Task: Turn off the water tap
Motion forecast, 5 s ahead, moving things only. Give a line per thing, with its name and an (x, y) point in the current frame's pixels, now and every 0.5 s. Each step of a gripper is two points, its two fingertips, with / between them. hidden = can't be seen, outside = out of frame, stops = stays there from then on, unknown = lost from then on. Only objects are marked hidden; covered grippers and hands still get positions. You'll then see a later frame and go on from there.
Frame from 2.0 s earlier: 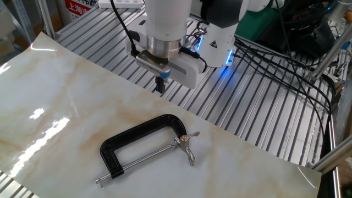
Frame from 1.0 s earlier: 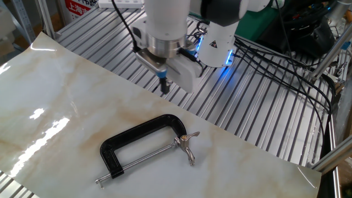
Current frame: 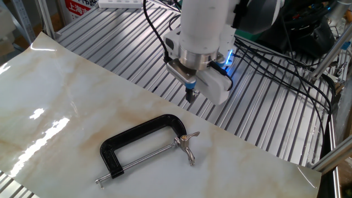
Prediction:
gripper: (190, 100)/(190, 100) (191, 101)/(191, 101) (191, 101)/(191, 101) (191, 100)/(191, 100) (192, 101)/(192, 101) (194, 108)/(194, 108) (196, 115)/(196, 115) (195, 122)/(195, 122) (194, 126)/(194, 126) (193, 129)/(193, 129) (192, 131)/(192, 131)

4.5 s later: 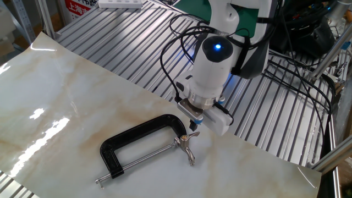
silver water tap with lever: (186, 146) (186, 146) (186, 146) (186, 146) (186, 146) (186, 146) (186, 148) (186, 151) (186, 155) stops
gripper: (193, 129)/(193, 129) (192, 131)/(192, 131) (191, 133)/(191, 133) (192, 133)/(192, 133) (192, 130)/(192, 130) (192, 131)/(192, 131) (196, 134)/(196, 134) (197, 141)/(197, 141) (196, 144)/(196, 144) (196, 144)/(196, 144) (201, 144)/(201, 144)

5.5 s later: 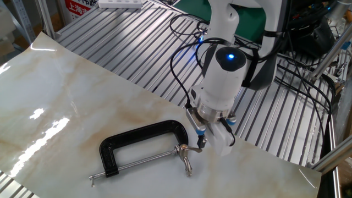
gripper: (201, 146)/(201, 146) (199, 150)/(199, 150) (198, 152)/(198, 152) (196, 155)/(196, 155) (194, 156)/(194, 156) (196, 155)/(196, 155) (199, 156)/(199, 156) (198, 157)/(198, 157) (195, 160)/(195, 160) (193, 160)/(193, 160) (200, 155)/(200, 155)

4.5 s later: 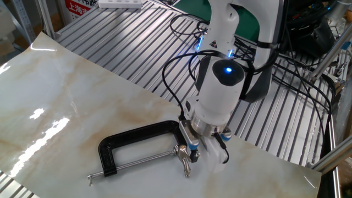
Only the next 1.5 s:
gripper: (193, 160)/(193, 160) (199, 155)/(199, 155) (208, 140)/(208, 140) (211, 127)/(211, 127)

